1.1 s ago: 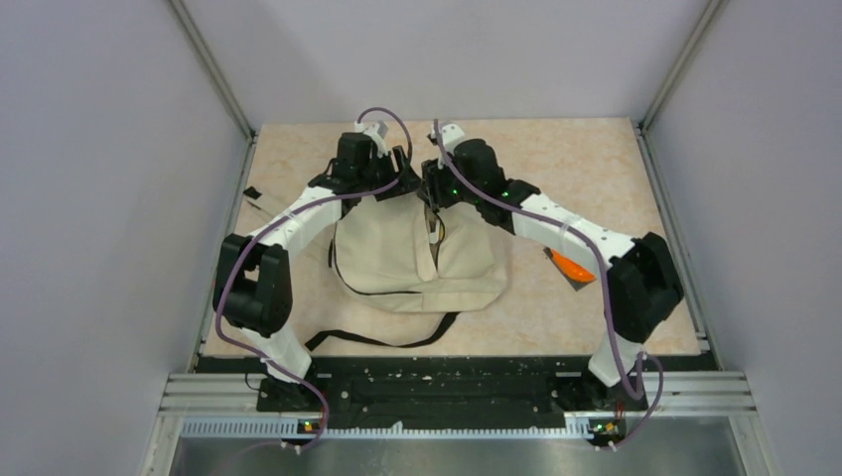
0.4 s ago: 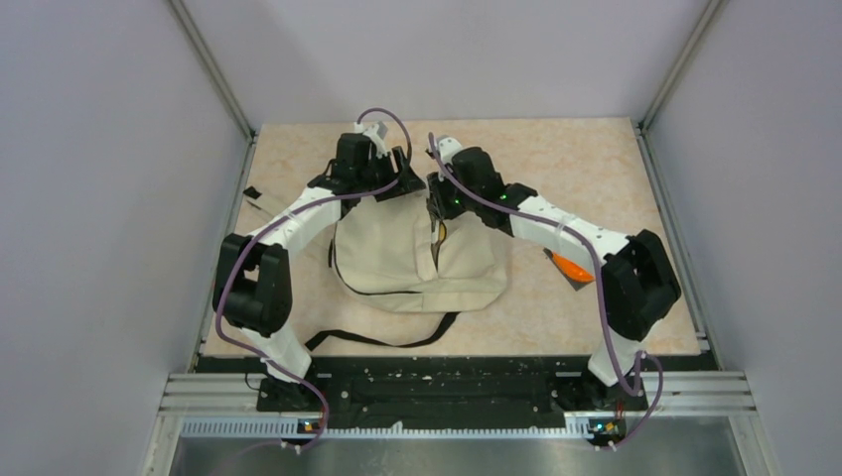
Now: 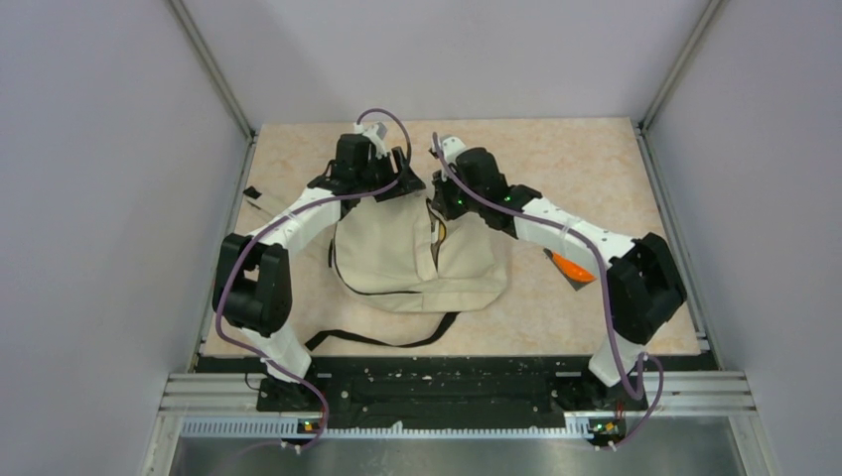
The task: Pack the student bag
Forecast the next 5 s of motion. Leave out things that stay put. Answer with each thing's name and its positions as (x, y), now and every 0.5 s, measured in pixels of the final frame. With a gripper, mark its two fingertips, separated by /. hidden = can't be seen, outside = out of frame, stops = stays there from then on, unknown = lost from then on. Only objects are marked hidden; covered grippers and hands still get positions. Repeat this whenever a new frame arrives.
robot's left gripper: (406, 192)/(425, 186) (409, 194)/(427, 188) (409, 197)/(428, 193) (417, 197)/(442, 199) (423, 204)/(425, 204) (421, 197)/(421, 197) (417, 185)/(417, 185) (413, 177)/(413, 177) (411, 176)/(411, 176) (397, 160)/(424, 156) (372, 152)/(405, 149)
robot's right gripper: (433, 204)/(433, 204) (437, 228)/(437, 228) (437, 234)/(437, 234) (437, 235)/(437, 235) (437, 235)/(437, 235) (435, 241)/(436, 241) (433, 250)/(433, 250) (428, 263)/(428, 263) (429, 274)/(429, 273) (419, 290)/(441, 276) (449, 243)/(482, 230)

